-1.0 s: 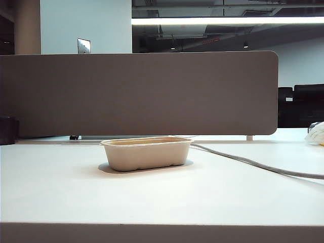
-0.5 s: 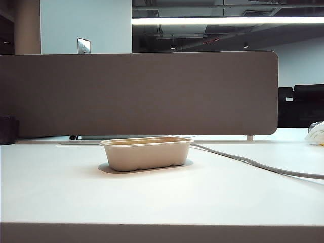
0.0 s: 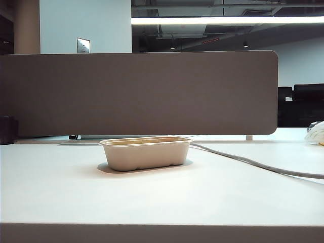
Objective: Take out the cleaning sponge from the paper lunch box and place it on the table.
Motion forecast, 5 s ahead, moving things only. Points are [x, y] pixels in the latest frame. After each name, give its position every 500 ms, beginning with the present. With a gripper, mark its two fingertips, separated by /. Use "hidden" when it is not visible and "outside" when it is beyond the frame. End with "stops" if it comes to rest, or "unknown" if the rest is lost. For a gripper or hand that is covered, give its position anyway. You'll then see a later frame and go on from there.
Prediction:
yellow and green sponge: hidden hidden hidden hidden hidden [125, 145] [62, 121] [57, 147] [48, 164] stops
black robot gripper: outside outside [142, 121]/[164, 110] [142, 150]/[159, 148] [140, 161]/[147, 161] [127, 147]/[132, 148] [65, 122]/[71, 123] [58, 135]/[81, 137] [58, 122]/[79, 125] [63, 48]/[83, 55] outside

